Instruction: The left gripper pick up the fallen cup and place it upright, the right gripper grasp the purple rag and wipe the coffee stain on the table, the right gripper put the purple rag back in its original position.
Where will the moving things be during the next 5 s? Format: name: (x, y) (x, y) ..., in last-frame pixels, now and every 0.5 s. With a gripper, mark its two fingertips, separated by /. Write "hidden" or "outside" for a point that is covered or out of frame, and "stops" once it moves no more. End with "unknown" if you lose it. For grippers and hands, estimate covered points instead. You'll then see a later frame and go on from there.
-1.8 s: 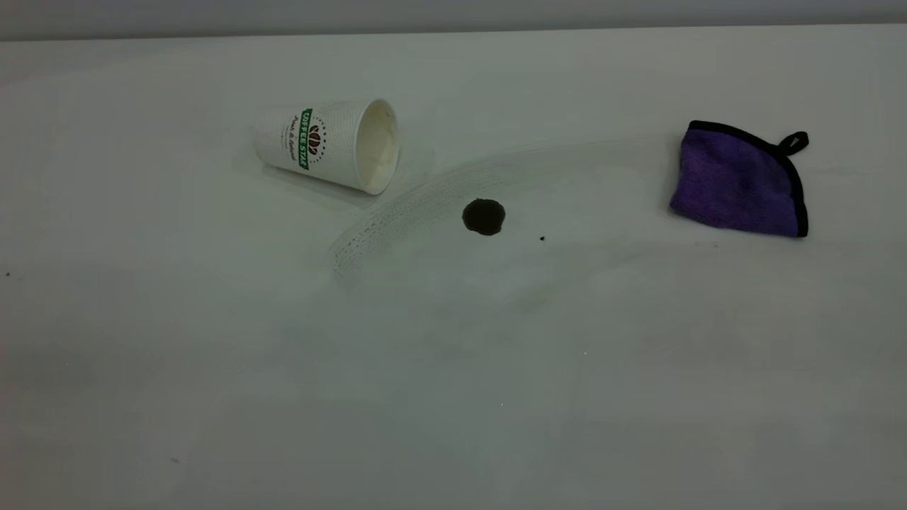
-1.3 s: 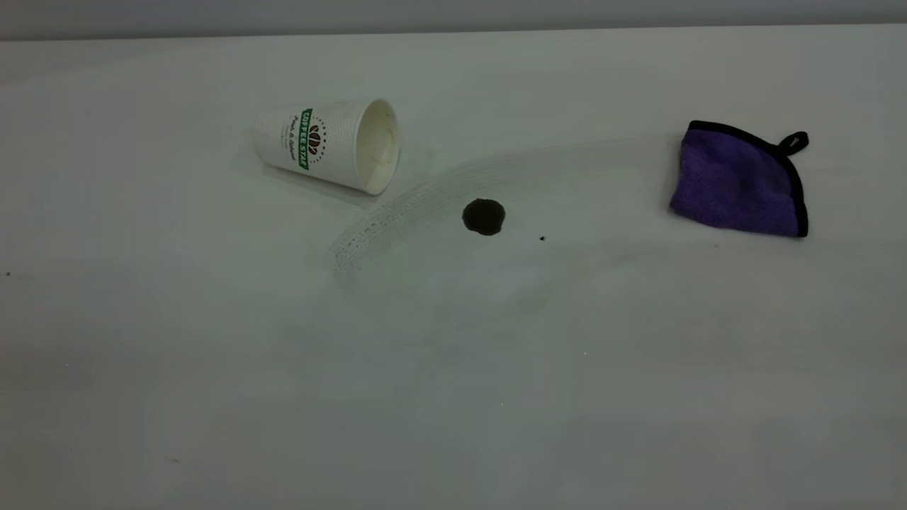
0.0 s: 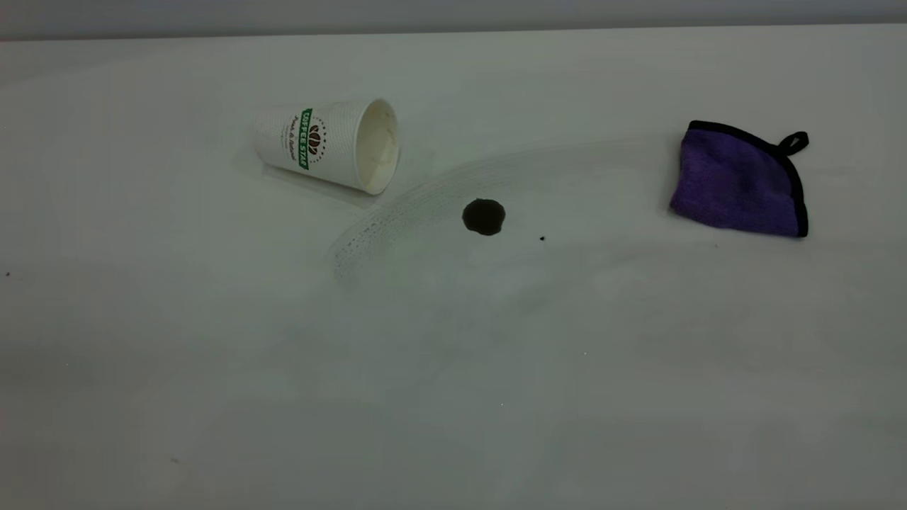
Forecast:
white paper cup: (332, 144) (332, 144) (332, 144) (332, 144) (332, 144) (320, 140) (324, 69) (343, 47) (353, 83) (356, 96) (356, 96)
robot's left gripper: outside outside outside outside/(298, 55) (335, 65)/(384, 117) (325, 75)/(359, 122) (327, 32)/(328, 34) outside (320, 62)/(322, 62) (299, 41)/(347, 43) outside

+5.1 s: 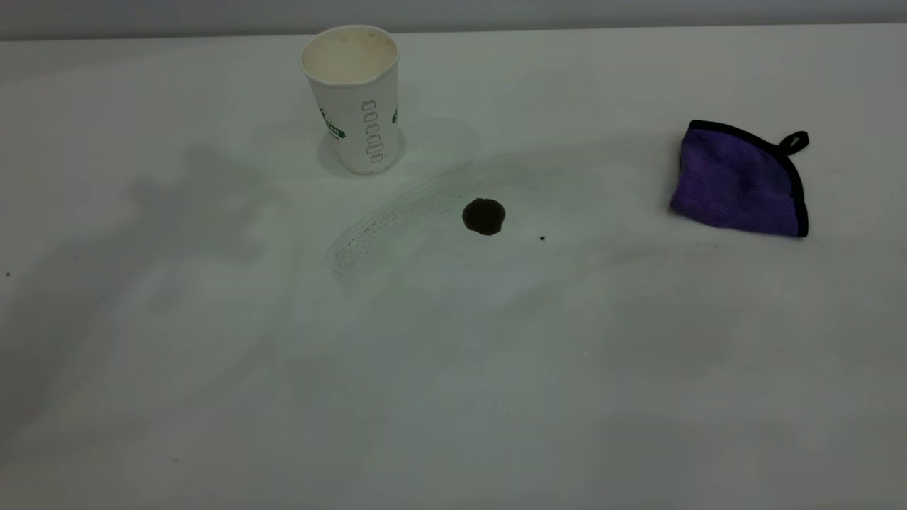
robot's right gripper: outside outside outside outside outside outside outside outside outside (752, 119)/(824, 103) (724, 152)/(788, 136)

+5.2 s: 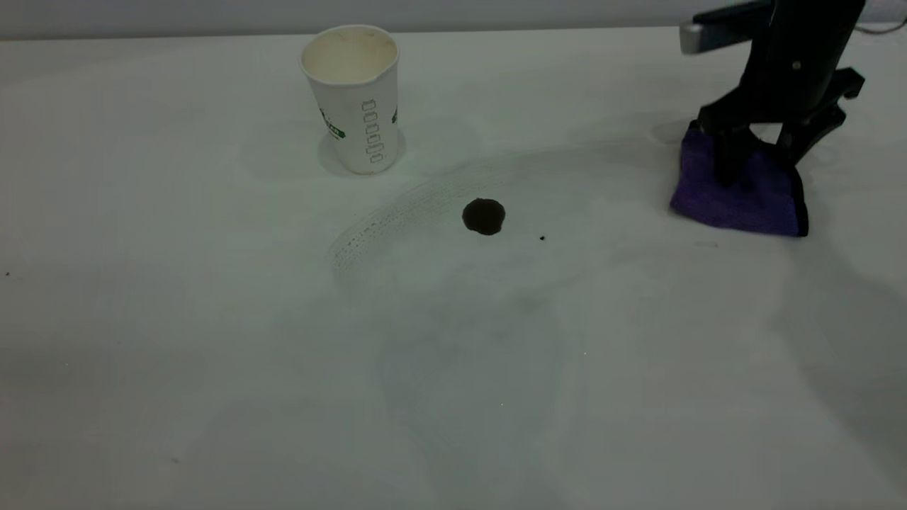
purple rag: (740, 181) (621, 207) (504, 236) (389, 276) (423, 219) (605, 159) (762, 159) (772, 157) stops
robot's right gripper: (729, 161)/(787, 143) (686, 169)/(696, 167) (488, 227)/(493, 225) (355, 285)/(361, 282) (434, 201)/(440, 200) (630, 152)/(636, 153) (775, 135)/(828, 142) outside outside outside outside

